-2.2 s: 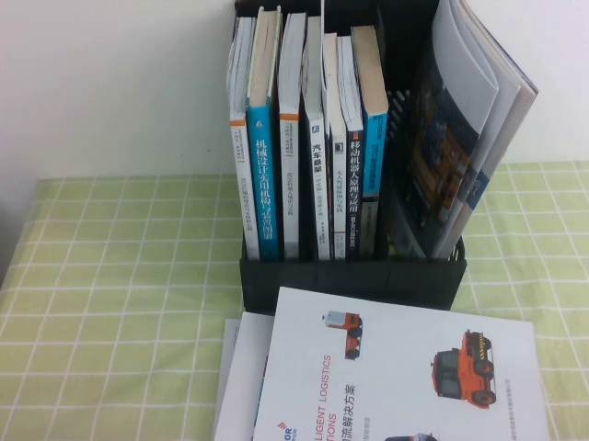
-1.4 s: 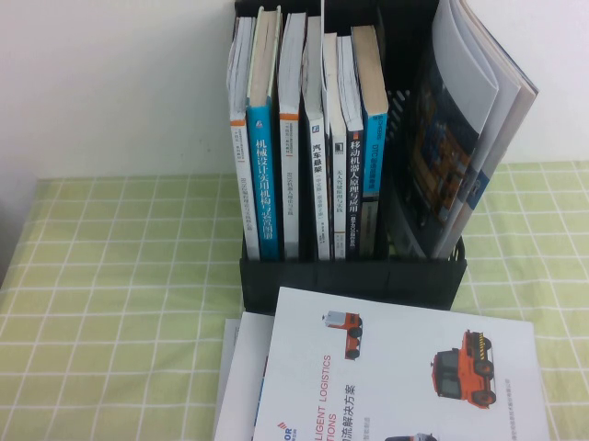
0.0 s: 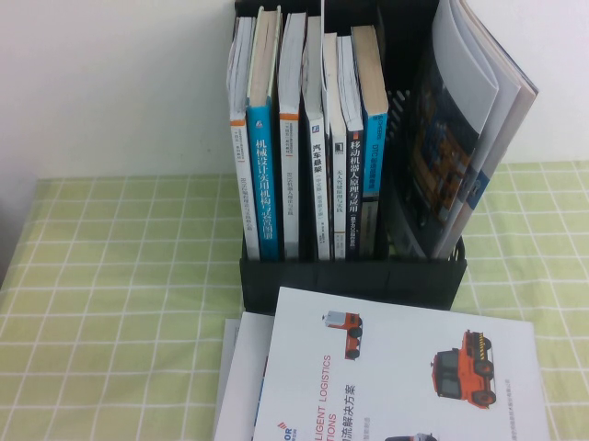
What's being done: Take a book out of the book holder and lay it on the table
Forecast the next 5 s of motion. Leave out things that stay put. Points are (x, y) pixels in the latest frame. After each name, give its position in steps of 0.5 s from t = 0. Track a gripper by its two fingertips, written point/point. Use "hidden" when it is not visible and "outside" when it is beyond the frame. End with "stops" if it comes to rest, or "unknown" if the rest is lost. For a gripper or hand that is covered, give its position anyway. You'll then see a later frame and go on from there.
brochure with warehouse and robot photos: (440, 139) (440, 139) (440, 139) (440, 139) (440, 139) (440, 139) (440, 139) (440, 139) (440, 136) (441, 128) (441, 120)
robot's left gripper: outside outside outside outside (38, 258)/(38, 258) (240, 167)/(240, 167) (398, 126)/(398, 126) (432, 134)/(432, 134) (404, 108)/(404, 108) (410, 110)/(410, 110) (415, 106)/(415, 106)
robot's right gripper: outside outside outside outside outside outside (587, 196)/(587, 196) (512, 137)/(533, 127) (477, 136)/(499, 127) (449, 121)/(470, 115) (438, 113)/(440, 113)

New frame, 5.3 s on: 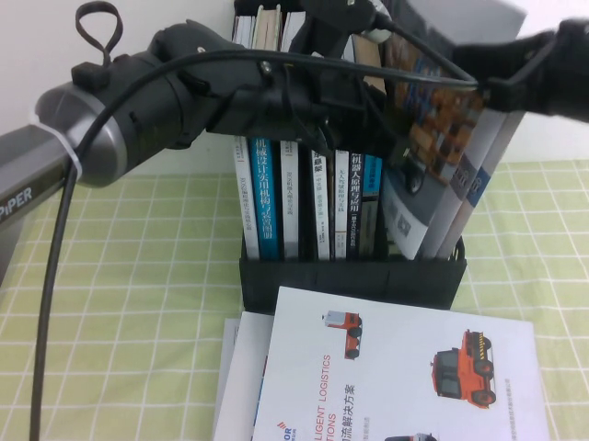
brochure with warehouse and robot photos: (442, 116) (456, 129) (450, 215) (445, 302) (422, 361) (374, 379) (350, 390) stops
robot's left gripper: (417, 121)/(417, 121) (342, 86)/(343, 86) (96, 34)/(96, 34) (114, 208)/(114, 208) (116, 226)/(116, 226) (133, 252)/(133, 252) (131, 252)/(131, 252) (102, 248)/(102, 248) (39, 372)/(39, 372) stops
robot's right gripper: (456, 52)/(457, 51) outside (521, 141)/(521, 137) (424, 259)/(424, 256) (292, 385)/(293, 383) (264, 430)/(263, 414) (275, 439)/(275, 373) (407, 264)/(408, 262) (553, 335)/(553, 335) (573, 333)/(573, 333) (573, 332)/(573, 332)

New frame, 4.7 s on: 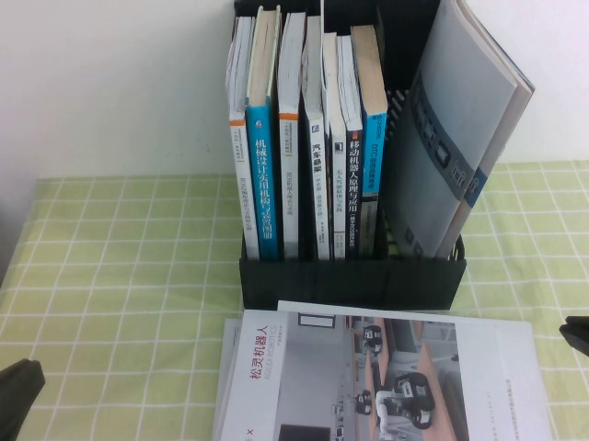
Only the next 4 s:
robot's left gripper: (40, 373)/(40, 373) (34, 389)/(34, 389) outside stops
robot's right gripper: (573, 333)/(573, 332) (573, 332)/(573, 332) (572, 332)/(572, 332) (572, 333)/(572, 333) outside outside outside stops

